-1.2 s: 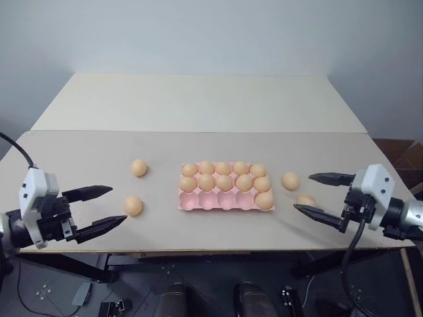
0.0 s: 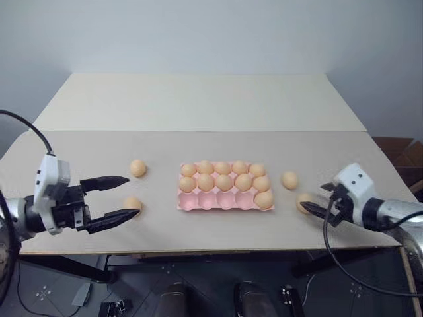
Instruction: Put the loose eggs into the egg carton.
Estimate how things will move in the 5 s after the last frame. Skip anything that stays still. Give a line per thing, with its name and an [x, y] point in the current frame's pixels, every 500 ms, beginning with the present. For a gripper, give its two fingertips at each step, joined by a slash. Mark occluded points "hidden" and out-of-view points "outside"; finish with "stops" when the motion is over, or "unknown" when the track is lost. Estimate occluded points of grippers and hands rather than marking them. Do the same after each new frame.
beige egg: [305, 203] [290, 202] [267, 200] [244, 199] [243, 198] [242, 197] [242, 197] [241, 197] stops
beige egg: [290, 180] [291, 180] [290, 180] [289, 180] [288, 179] [286, 178] [282, 180] [258, 187] [235, 194] [220, 198] [220, 198]
left gripper: [130, 180]/[141, 210] [129, 182]/[141, 211] [129, 182]/[141, 211] [128, 182]/[141, 211] [112, 180]/[128, 207] [114, 180]/[128, 208] [116, 179]/[130, 206] [115, 181]/[130, 209] [115, 183]/[130, 211] [102, 192]/[118, 218] [94, 203]/[112, 224]
right gripper: [320, 186]/[299, 203] [304, 186]/[285, 202] [288, 177]/[269, 196] [271, 167]/[253, 190] [310, 179]/[295, 205] [306, 178]/[288, 196] [291, 172]/[272, 182] [276, 167]/[258, 183] [262, 163]/[244, 183] [274, 168]/[259, 192] [302, 178]/[289, 202]

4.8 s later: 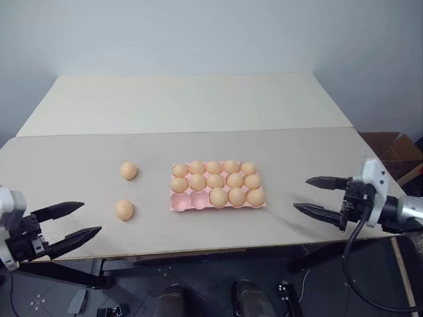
beige egg: [124, 209] [128, 207] [127, 204] [172, 191] [199, 196] [202, 199] stops
beige egg: [128, 170] [133, 169] [133, 169] hidden [133, 169] [131, 170] [132, 169] [137, 168] [138, 170] [139, 172] [158, 183]
left gripper: [85, 203]/[102, 227] [108, 202]/[128, 219] [123, 199]/[137, 207] [169, 186]/[180, 199] [200, 185]/[209, 205] [168, 172]/[180, 196] [120, 179]/[138, 201] [94, 188]/[118, 205] [114, 174]/[135, 184] [132, 170]/[150, 175] [158, 175]/[172, 187]
right gripper: [305, 181]/[293, 205] [297, 174]/[284, 197] [293, 170]/[278, 194] [292, 170]/[277, 194] [292, 170]/[275, 195] [292, 170]/[275, 195] [289, 170]/[273, 195] [287, 170]/[272, 194] [286, 170]/[272, 195] [286, 171]/[271, 197] [286, 178]/[273, 206]

